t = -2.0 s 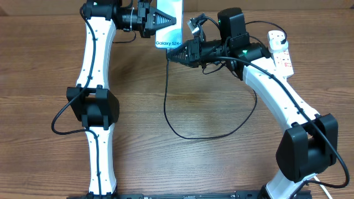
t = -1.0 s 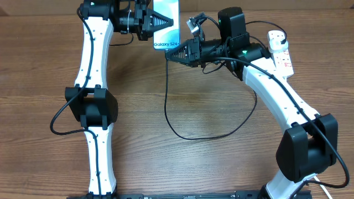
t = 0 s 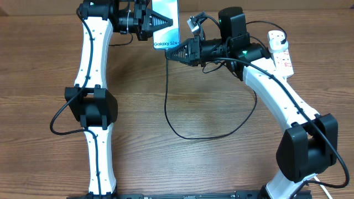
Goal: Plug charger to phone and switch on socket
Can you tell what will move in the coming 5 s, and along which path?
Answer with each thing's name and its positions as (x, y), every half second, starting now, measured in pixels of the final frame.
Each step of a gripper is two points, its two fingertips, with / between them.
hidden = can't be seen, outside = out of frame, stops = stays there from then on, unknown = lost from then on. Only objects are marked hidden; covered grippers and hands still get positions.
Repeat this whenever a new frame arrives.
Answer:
Galaxy smartphone: (165, 24) (165, 23) (165, 23) (166, 23) (169, 24) (161, 25) (166, 30) (169, 36) (176, 59) (178, 67) (182, 71)
black charger cable: (220, 82) (220, 82) (221, 82) (221, 82) (221, 82) (219, 82) (219, 83) (220, 85) (224, 90) stops
robot's left gripper: (173, 24)/(173, 24) (173, 24)/(173, 24) (173, 24)/(173, 24) (173, 24)/(173, 24) (175, 25)/(175, 25) (164, 29)/(165, 29) (175, 37)/(175, 37) (174, 40)/(174, 40) (182, 62)/(182, 62) (183, 70)/(183, 70) (184, 74)/(184, 74)
robot's right gripper: (169, 54)/(169, 54) (168, 53)/(169, 54) (169, 52)/(170, 53) (168, 50)/(171, 53) (173, 44)/(184, 52) (189, 41)/(203, 50) (194, 44)/(209, 52) stops

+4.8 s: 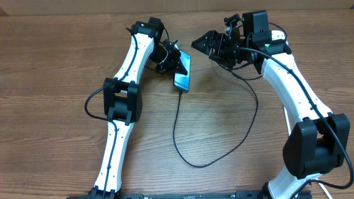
robot's left gripper: (185, 73)/(185, 73) (183, 74)/(183, 74) (179, 75)/(183, 74) (171, 74)/(181, 71) (163, 71)/(174, 69) (133, 44)/(156, 38) (119, 37)/(143, 31) (111, 31)/(138, 25) stops
robot's right gripper: (194, 46)/(210, 56) (194, 46)/(210, 55) (194, 46)/(210, 55) (194, 47)/(211, 56) (198, 49)/(216, 58) (267, 38)/(292, 52) (302, 38)/(325, 53) (296, 48)/(319, 61) (291, 49)/(313, 62) (288, 52)/(309, 66) (288, 52)/(309, 66)

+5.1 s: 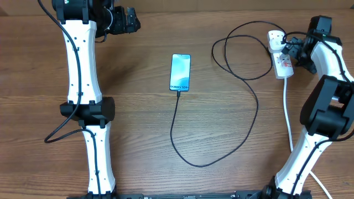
robot's right gripper: (288, 52)/(309, 65) (287, 52)/(307, 66) (286, 54)/(305, 68) (282, 56)/(301, 72) (310, 38)/(332, 59) (278, 65)/(307, 84) (269, 84)/(302, 101) (260, 92)/(293, 102) (270, 101)/(304, 107) (268, 111)/(299, 113) (262, 110)/(292, 108)

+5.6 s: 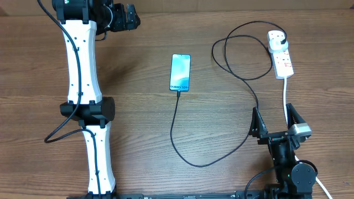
robot's left gripper: (111, 28)/(137, 22) (111, 28)/(137, 22) (111, 28)/(137, 22) (111, 28)/(137, 22) (111, 28)/(137, 22) (112, 32)/(139, 26) (111, 32)/(141, 30) (91, 56)/(125, 54) (82, 87)/(116, 83) (86, 100)/(118, 96) (88, 108)/(119, 105)

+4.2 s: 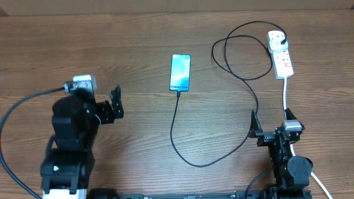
robot's left gripper: (83, 95)/(116, 91) (87, 103)/(119, 100) (88, 110)/(119, 108) (88, 113)/(119, 111) (90, 119)/(119, 115) (90, 119)/(120, 116) (90, 118)/(120, 116) (93, 118)/(123, 117) stops

